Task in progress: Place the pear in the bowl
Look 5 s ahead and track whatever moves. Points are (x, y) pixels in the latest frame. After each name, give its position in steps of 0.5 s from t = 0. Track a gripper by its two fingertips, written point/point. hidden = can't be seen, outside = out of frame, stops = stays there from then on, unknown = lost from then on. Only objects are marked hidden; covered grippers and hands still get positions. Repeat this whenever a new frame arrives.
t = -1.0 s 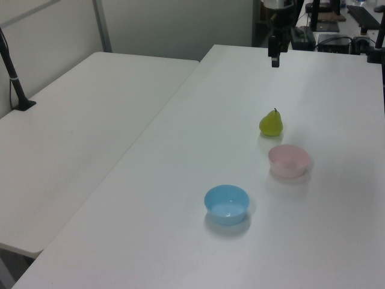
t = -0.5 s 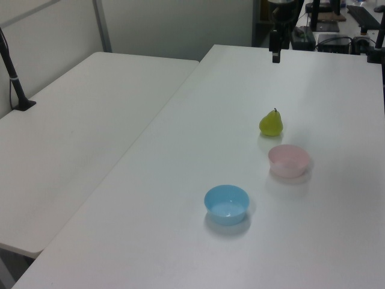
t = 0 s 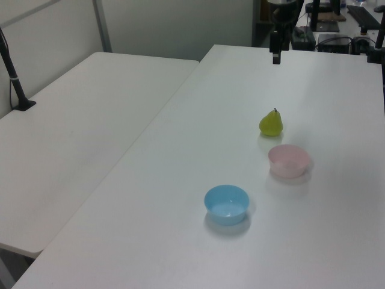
green pear: (271, 124) (271, 124) (271, 124) (271, 125) (269, 117) (271, 105) (278, 110) (287, 134) (291, 150) (290, 155) (290, 155)
gripper: (285, 51)/(277, 64) (283, 76)/(276, 90) (275, 103)/(269, 118) (273, 117)/(269, 132) (271, 118)/(268, 129) (272, 94)/(268, 104) (277, 104)/(276, 115) (285, 129)/(287, 142) (287, 144)/(290, 159) (280, 138)/(283, 158) (272, 96)/(269, 113)

